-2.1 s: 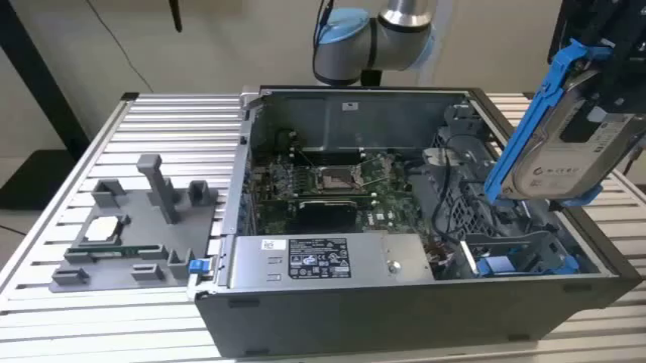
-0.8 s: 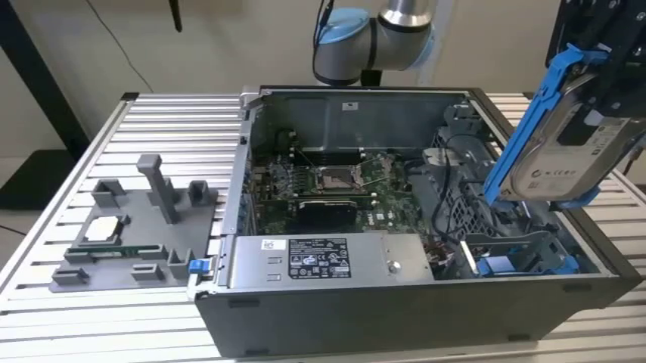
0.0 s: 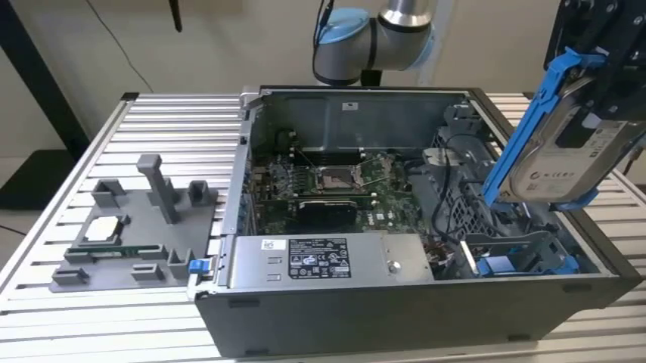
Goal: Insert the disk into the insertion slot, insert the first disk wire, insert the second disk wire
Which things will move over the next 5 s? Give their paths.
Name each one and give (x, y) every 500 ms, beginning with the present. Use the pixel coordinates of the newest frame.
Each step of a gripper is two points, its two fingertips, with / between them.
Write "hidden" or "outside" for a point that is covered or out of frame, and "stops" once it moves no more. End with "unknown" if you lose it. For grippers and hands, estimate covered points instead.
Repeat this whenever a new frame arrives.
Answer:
hard disk in blue caddy: (571, 137) (570, 138) (570, 138) (570, 140) (568, 144) (569, 150) (570, 157) (568, 164) (566, 171) (564, 177) (563, 177)
gripper: (558, 136)/(558, 136) (558, 137)/(558, 137) (558, 137)/(558, 137) (557, 139)/(557, 139) (554, 143)/(554, 143) (554, 149)/(554, 149) (557, 157)/(557, 157) (559, 165)/(559, 165) (556, 171)/(556, 171) (552, 176)/(552, 176) (550, 177)/(550, 177)

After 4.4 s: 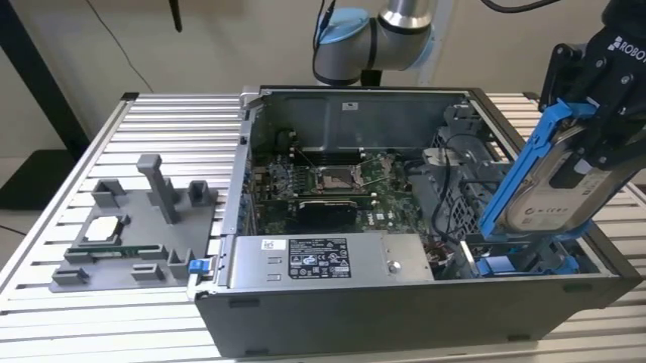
hard disk in blue caddy: (564, 176) (563, 177) (562, 178) (560, 178) (558, 180) (556, 182) (553, 185) (552, 186) (551, 186) (550, 188) (548, 191)
gripper: (552, 175)/(552, 175) (550, 177)/(550, 177) (550, 177)/(550, 177) (549, 177)/(549, 177) (547, 177)/(547, 177) (544, 180)/(544, 180) (541, 183)/(541, 183) (541, 183)/(541, 183) (540, 184)/(540, 184) (539, 185)/(539, 185) (537, 189)/(537, 189)

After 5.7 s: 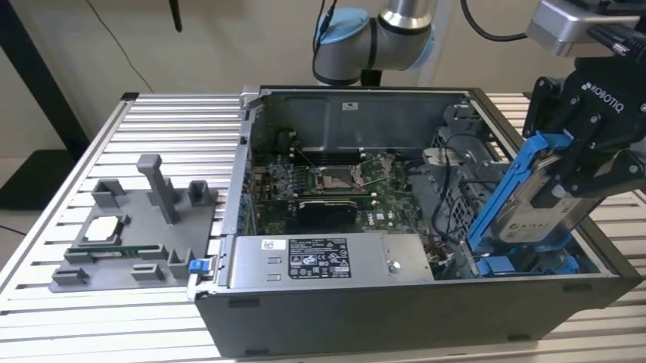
hard disk in blue caddy: (543, 198) (539, 203) (536, 207) (532, 212) (529, 216) (523, 225) (509, 251) (501, 266) stops
gripper: (535, 196)/(535, 196) (532, 201)/(532, 201) (528, 207)/(528, 207) (524, 213)/(524, 213) (520, 218)/(520, 218) (520, 219)/(520, 219) (508, 180)/(551, 243) (509, 176)/(551, 238) (504, 170)/(545, 231) (497, 160)/(535, 216) (498, 149)/(536, 204)

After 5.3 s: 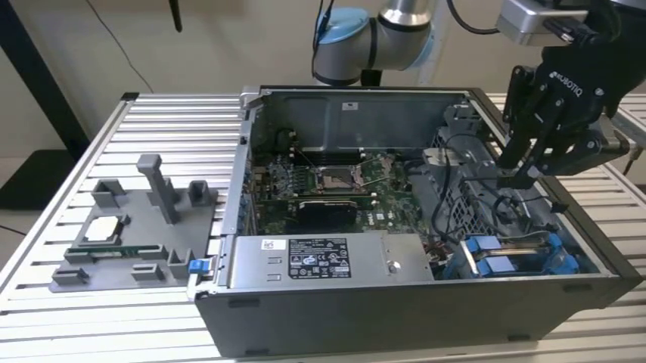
gripper: (500, 142)/(539, 197) (495, 136)/(532, 188) (493, 135)/(529, 186) (492, 138)/(529, 189) (492, 141)/(529, 192) (492, 144)/(530, 196) (491, 147)/(528, 199) (492, 149)/(529, 201) (493, 150)/(531, 202) (493, 150)/(531, 203) (506, 183)/(506, 183)

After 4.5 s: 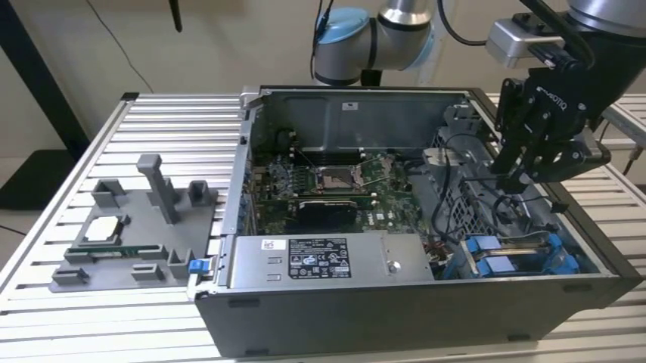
gripper: (493, 150)/(531, 203) (506, 183)/(506, 183) (507, 183)/(507, 183) (507, 183)/(507, 183) (507, 184)/(507, 184) (507, 184)/(507, 184) (508, 185)/(508, 185) (512, 192)/(512, 192) (518, 202)/(518, 202) (524, 212)/(524, 212) (524, 213)/(524, 213)

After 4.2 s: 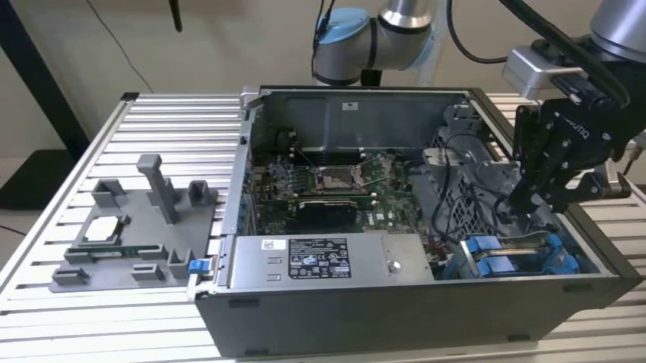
black disk wire with connector: (484, 191) (485, 192) (486, 193) (486, 194) (487, 195) (487, 197) (488, 198) (490, 201) (493, 202) (496, 202) (498, 203)
gripper: (521, 206)/(521, 206) (524, 213)/(524, 213) (524, 213)/(524, 213) (524, 215)/(524, 215) (525, 217)/(525, 217) (525, 221)/(525, 221) (525, 227)/(525, 227) (529, 231)/(529, 231) (535, 233)/(535, 233) (540, 234)/(540, 234) (541, 236)/(541, 236)

